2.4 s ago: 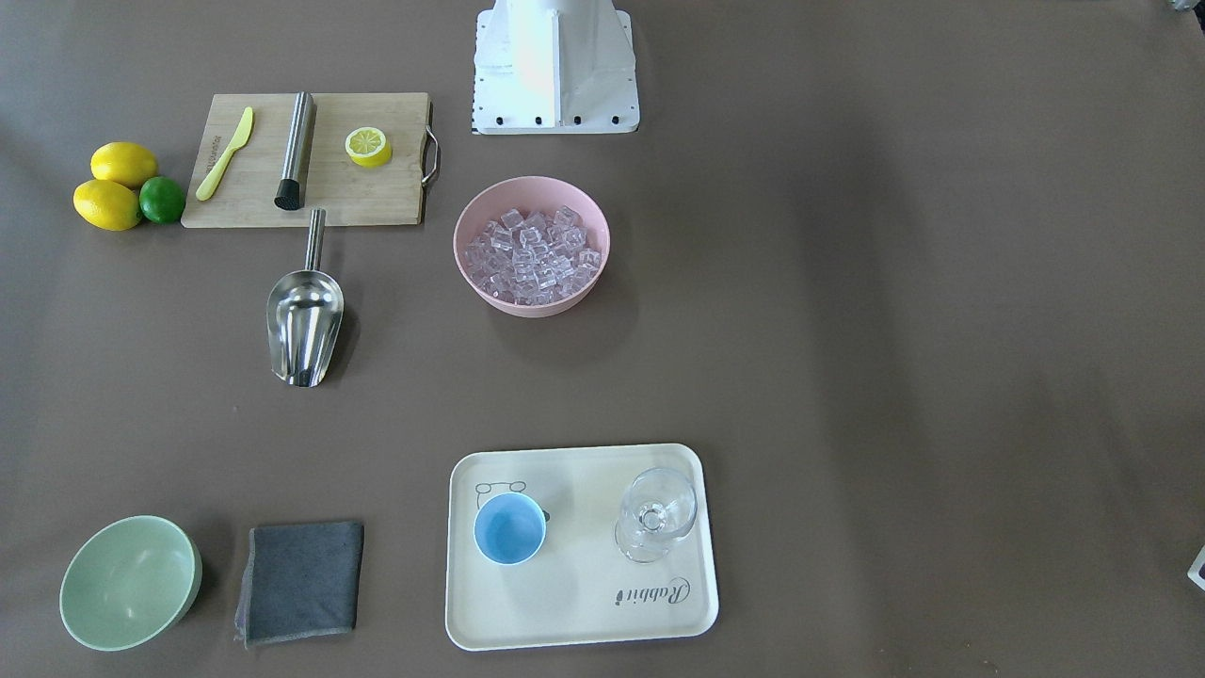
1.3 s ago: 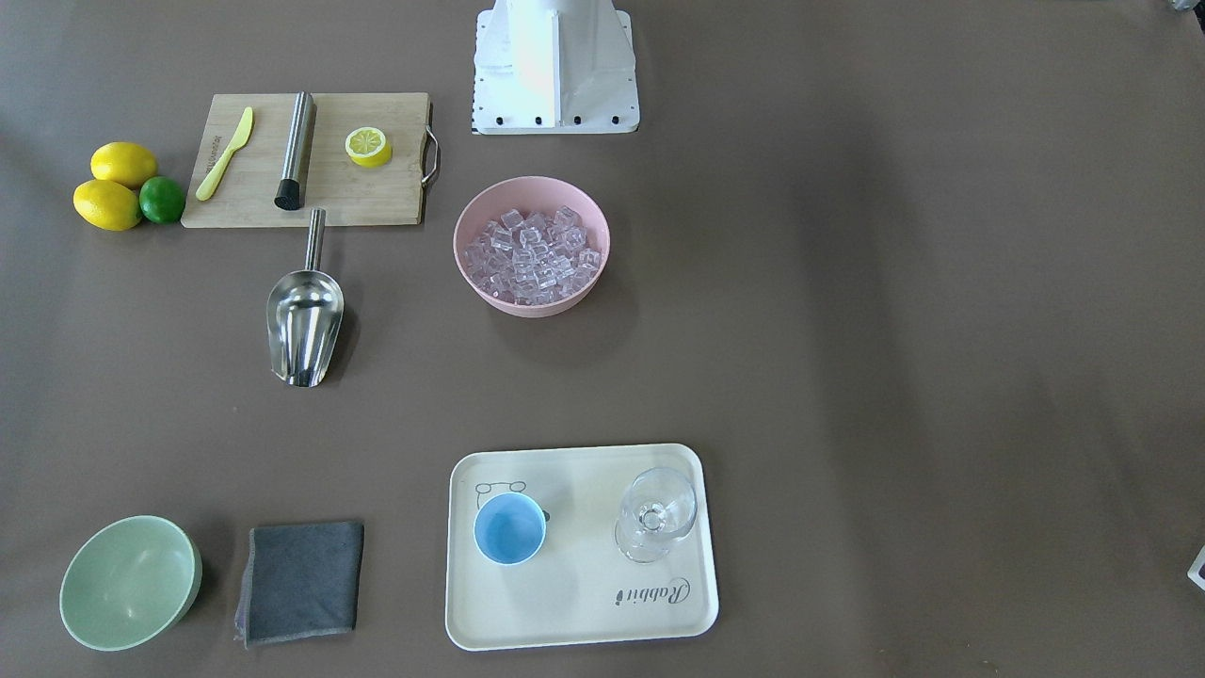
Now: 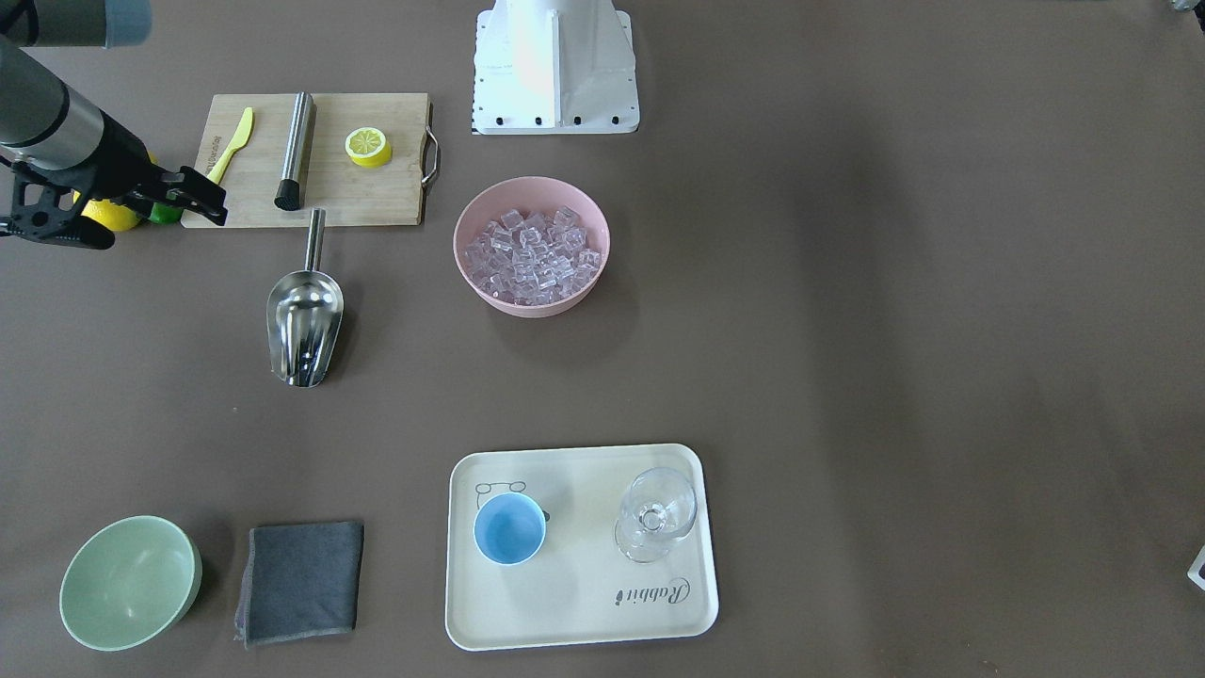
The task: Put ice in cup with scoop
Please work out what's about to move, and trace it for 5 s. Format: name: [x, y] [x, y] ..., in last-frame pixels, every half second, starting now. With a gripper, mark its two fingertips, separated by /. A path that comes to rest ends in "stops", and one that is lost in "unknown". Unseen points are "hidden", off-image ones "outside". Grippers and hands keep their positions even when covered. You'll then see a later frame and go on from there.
robot's left gripper: outside outside outside/[1173, 232] [1154, 240]/[1088, 224] [1071, 242]/[1009, 211] [967, 243]/[919, 196] [864, 247]/[829, 195] [769, 255]/[746, 200] [719, 274]/[716, 229] [678, 279]/[675, 230] [649, 273]/[647, 223]
robot's right gripper: [224, 218]/[155, 211] [291, 222]/[222, 221] [323, 222]/[256, 223] [336, 233]/[275, 235] [340, 234]/[283, 236] [338, 235]/[291, 236] [339, 234]/[297, 234] [336, 234]/[302, 235] stops

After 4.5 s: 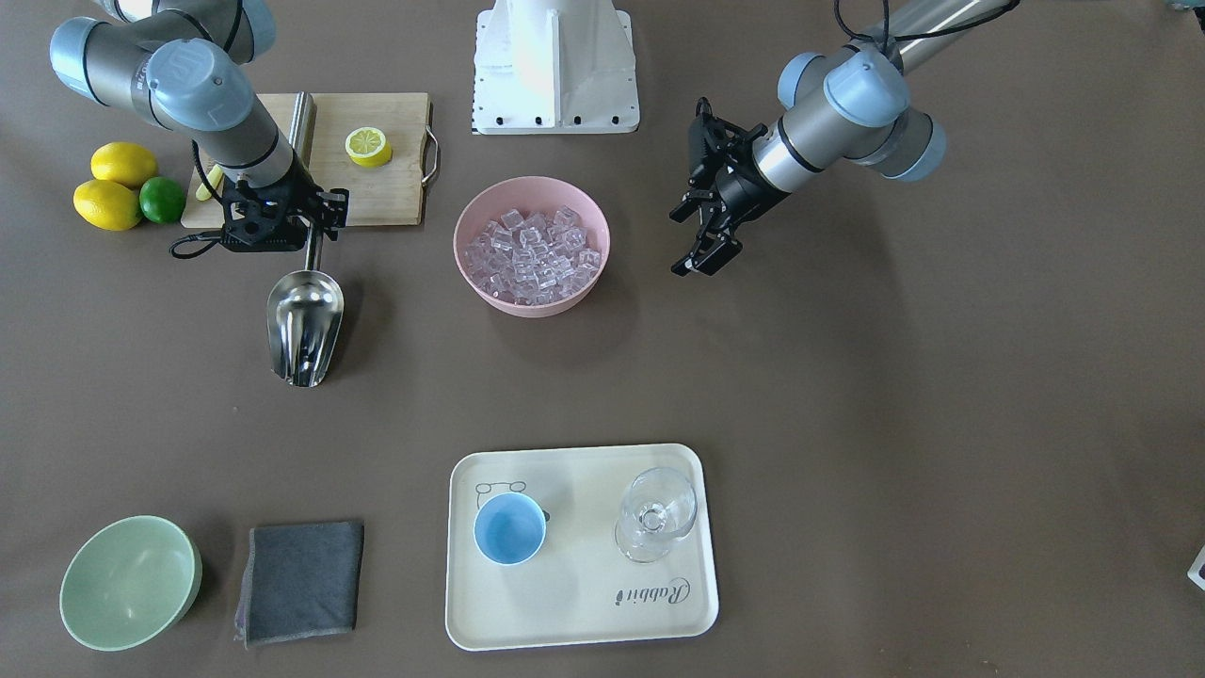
metal scoop: [305, 315] [307, 315] [308, 315] [269, 332] [222, 353] [210, 355] [238, 335] [271, 296] [310, 254] [350, 221] [390, 189]
robot's left gripper: [675, 279]/[672, 230] [647, 273]/[645, 222] [633, 280]/[629, 230] [626, 294]/[620, 243] [624, 294]/[618, 243] [626, 293]/[621, 242] [627, 292]/[621, 241] [621, 295]/[614, 244] [616, 292]/[610, 240] stops
robot's right gripper: [336, 235]/[307, 236] [333, 235]/[311, 236] [331, 237]/[316, 237] [332, 232]/[318, 232] [276, 247]/[259, 249] [185, 285]/[167, 291] [178, 272]/[163, 283] [176, 245]/[163, 258] [209, 199]/[198, 213] [235, 146]/[225, 160] [286, 121]/[277, 135]

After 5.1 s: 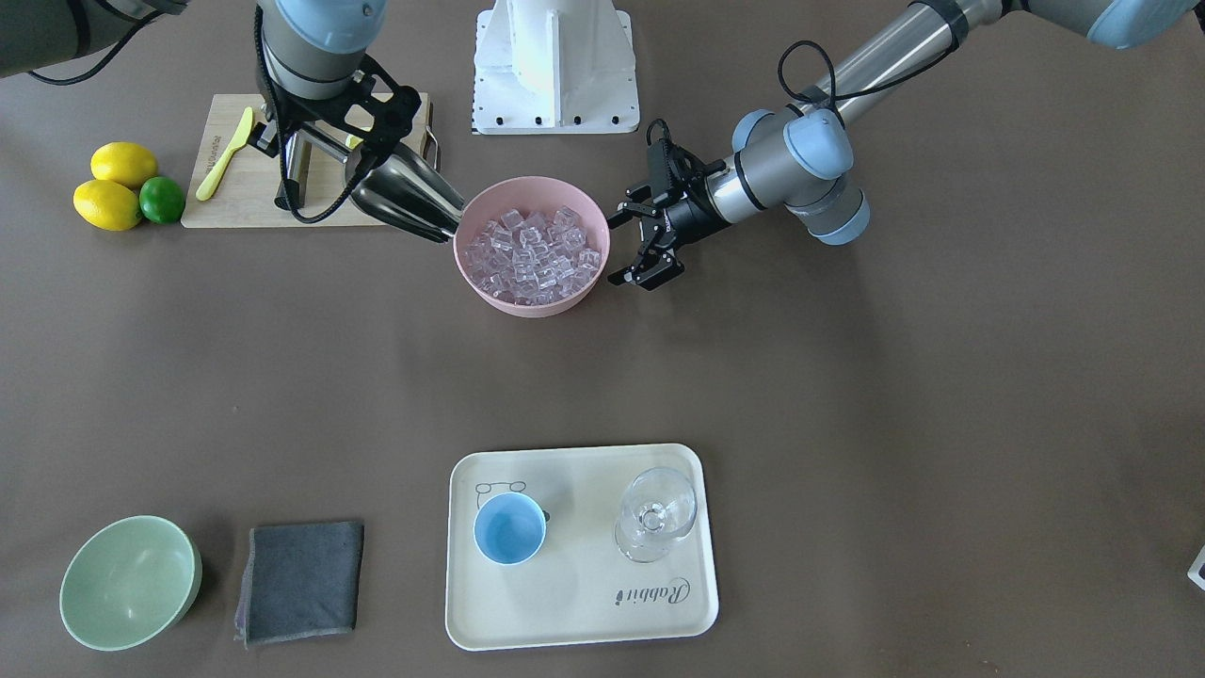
metal scoop: [395, 185] [413, 190] [430, 196] [447, 202] [459, 205] [470, 211] [481, 219] [492, 228] [500, 231] [505, 230] [510, 228]
clear ice cubes: [527, 254] [527, 254] [527, 254] [527, 254] [527, 254] [530, 256] [535, 259] [540, 262] [545, 263] [551, 262] [557, 260]
robot's right gripper: [292, 119]/[283, 133] [329, 105]/[319, 118] [352, 121]/[341, 134] [364, 123]/[354, 135] [378, 128]/[368, 141] [384, 131]/[374, 144] [395, 137]/[385, 149] [409, 151]/[399, 164] [421, 161]/[412, 174] [430, 171]/[422, 184] [419, 176]/[412, 189]

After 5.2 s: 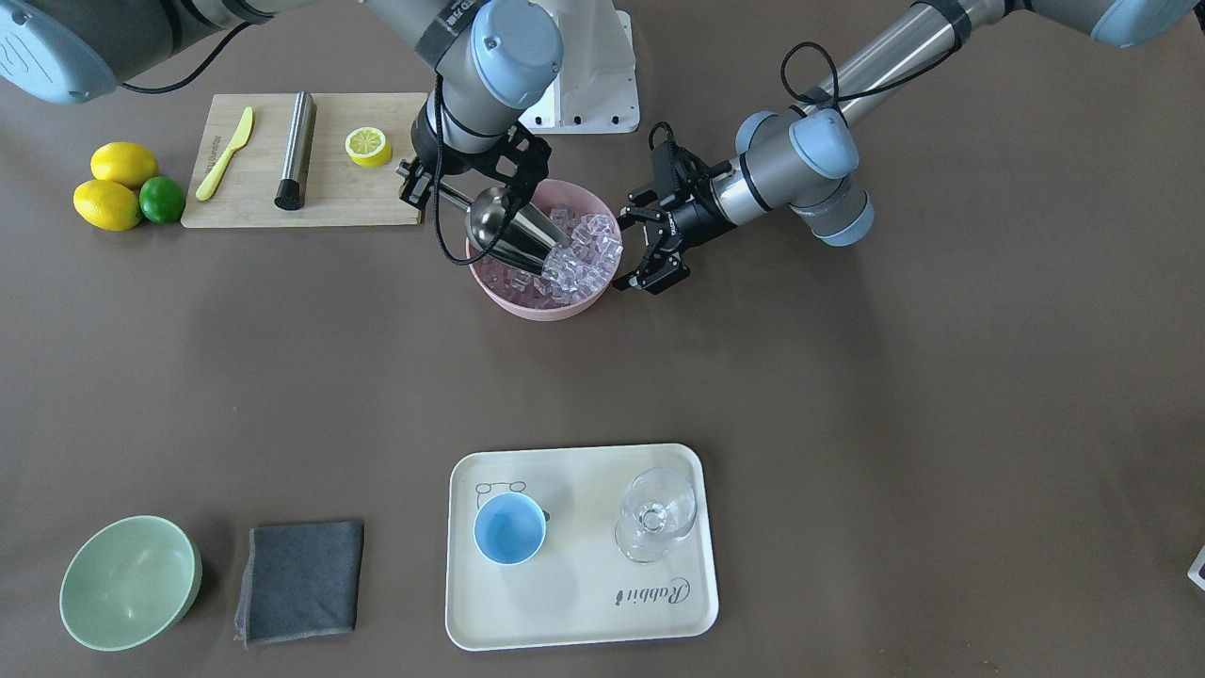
metal scoop: [512, 228] [515, 223] [518, 218] [521, 214] [523, 211] [525, 204] [519, 186] [497, 202] [446, 271] [429, 324] [416, 375]
clear ice cubes: [559, 260] [561, 254] [562, 249] [564, 243] [565, 237] [567, 226] [566, 203] [539, 219] [459, 290] [437, 337] [420, 384]
robot's left gripper: [614, 295]/[607, 244] [616, 296]/[609, 245] [618, 297]/[610, 246] [623, 301]/[614, 250] [629, 302]/[619, 251] [638, 300]/[628, 249] [640, 303]/[630, 251] [641, 306]/[631, 254] [664, 315]/[652, 261] [724, 306]/[702, 251] [829, 300]/[791, 249]
robot's right gripper: [417, 178]/[411, 191] [422, 186]/[416, 199] [424, 186]/[418, 198] [421, 186]/[416, 199] [423, 196]/[419, 209] [424, 193]/[420, 206] [421, 183]/[417, 196] [404, 195]/[398, 208] [369, 245]/[357, 258] [344, 283]/[330, 295] [355, 299]/[341, 311]

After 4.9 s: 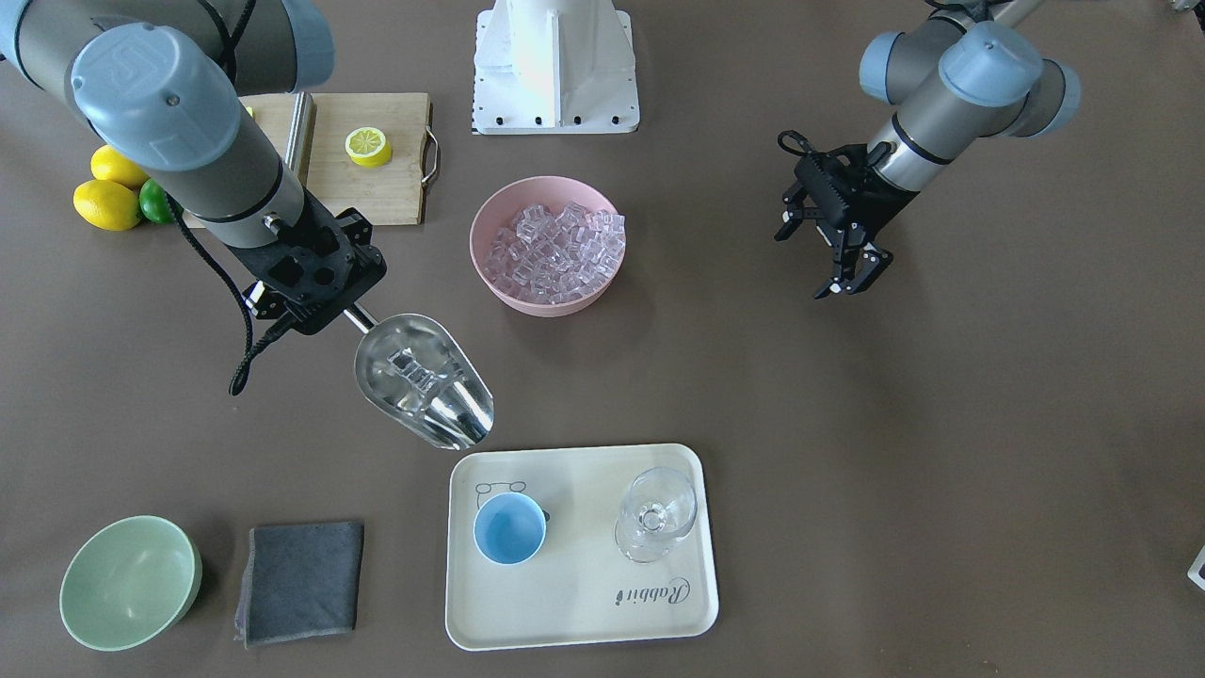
metal scoop: [414, 369] [425, 411] [434, 437] [441, 436] [446, 433] [452, 430] [453, 430] [454, 431] [429, 414] [398, 392] [362, 371]
clear ice cubes: [418, 379] [431, 416] [442, 441] [454, 452] [476, 473] [497, 494] [506, 509] [513, 524] [515, 530] stops
robot's left gripper: [813, 299]/[778, 247] [933, 305]/[878, 261] [1067, 309]/[992, 278] [1150, 280]/[1068, 264] [1183, 255]/[1110, 250] [1196, 257]/[1130, 253] [1192, 258]/[1131, 259] [1191, 260]/[1130, 262] [1190, 261]/[1130, 263] [1203, 254]/[1145, 257] outside/[1159, 252]
robot's right gripper: [352, 295]/[338, 307] [370, 329]/[354, 341] [375, 326]/[359, 337] [385, 324]/[368, 335] [392, 321]/[376, 332] [385, 316]/[368, 327] [383, 316]/[367, 327] [385, 318]/[369, 329] [388, 316]/[371, 327] [377, 303]/[361, 315] [300, 261]/[284, 272]

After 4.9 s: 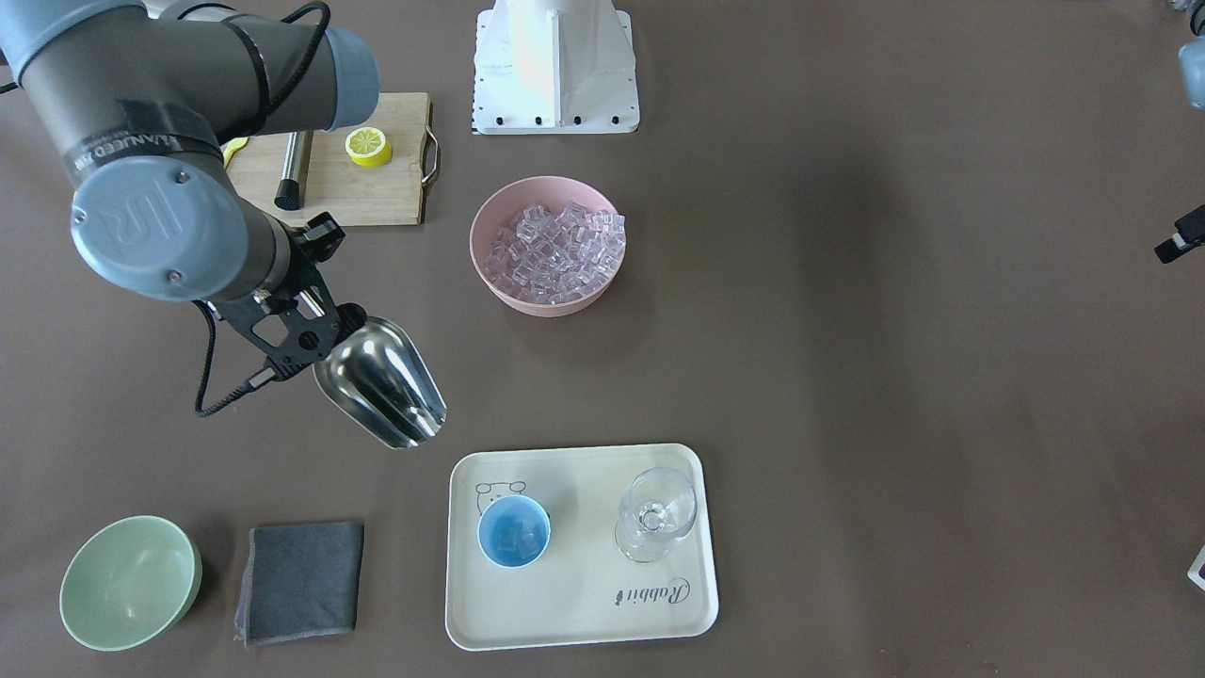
metal scoop: [371, 373] [305, 361] [238, 349] [215, 334] [263, 321] [274, 325] [285, 329] [286, 333] stops
robot's right gripper: [312, 269]/[296, 280] [244, 226]/[225, 233] [219, 221]/[200, 224] [246, 235]/[229, 235] [298, 230]/[283, 230] [308, 240]/[293, 240] [309, 243]/[294, 244] [310, 249]/[295, 249] [309, 252]/[294, 252] [311, 257]/[297, 257] [329, 257]/[288, 259]

